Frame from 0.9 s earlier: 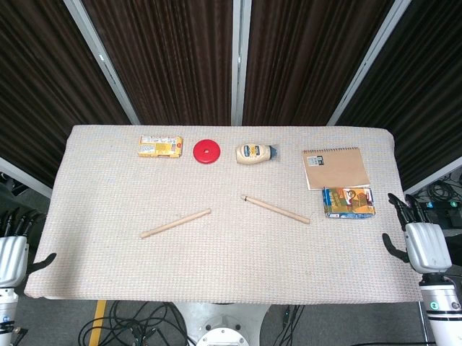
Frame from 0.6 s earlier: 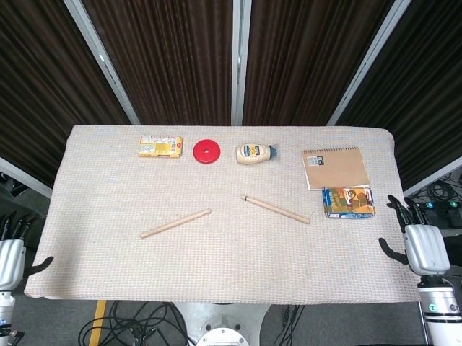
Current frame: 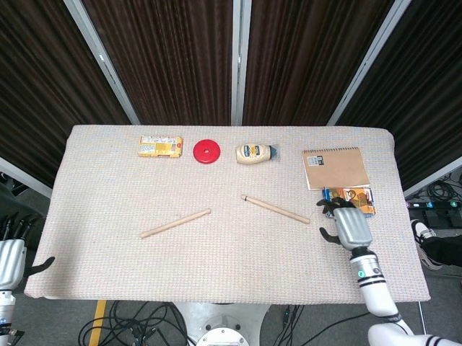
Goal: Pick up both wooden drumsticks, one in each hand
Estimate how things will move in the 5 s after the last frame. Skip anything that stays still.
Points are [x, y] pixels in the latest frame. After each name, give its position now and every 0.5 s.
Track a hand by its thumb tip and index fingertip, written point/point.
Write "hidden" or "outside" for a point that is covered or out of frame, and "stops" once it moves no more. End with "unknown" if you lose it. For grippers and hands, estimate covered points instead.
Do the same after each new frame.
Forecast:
wooden drumstick: [276, 209] [276, 209] [276, 209] [276, 209] [276, 209] [275, 209] [277, 205] [289, 192] [301, 184] stops
left robot hand: [54, 258]/[37, 218] [56, 259]/[40, 219] [56, 259]/[41, 219] [56, 258]/[41, 219] [56, 257]/[40, 218] [56, 257]/[40, 217] [64, 248]/[56, 209] [102, 231]/[101, 198] [147, 231]/[147, 205] [156, 240]/[157, 218] [157, 240]/[157, 222]
right robot hand: [320, 228]/[317, 204] [297, 226]/[293, 203] [292, 223]/[289, 208] [291, 221]/[288, 209] [291, 220]/[288, 209] [291, 219]/[288, 209] [292, 215]/[289, 205] [307, 203]/[304, 193] [320, 197]/[317, 186] stops

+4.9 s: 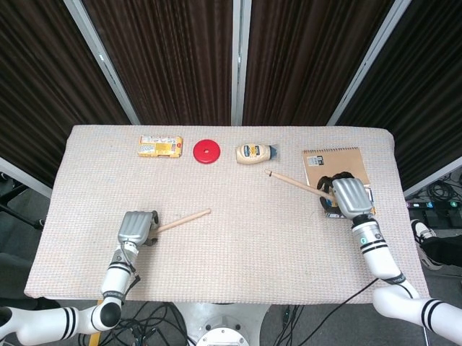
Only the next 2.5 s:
wooden drumstick: [176, 223] [176, 223] [177, 220] [180, 216] [192, 208] [205, 201]
wooden drumstick: [303, 186] [303, 187] [304, 189] [298, 195] [273, 209] [248, 218]
left robot hand: [157, 240]/[157, 222] [156, 239]/[157, 224] [157, 236]/[158, 224] [161, 232]/[162, 222] [173, 224]/[175, 214] [183, 218]/[186, 208]
right robot hand: [321, 198]/[318, 188] [321, 199]/[318, 190] [322, 201]/[319, 191] [316, 207]/[313, 197] [292, 220]/[288, 209] [269, 227]/[263, 217]

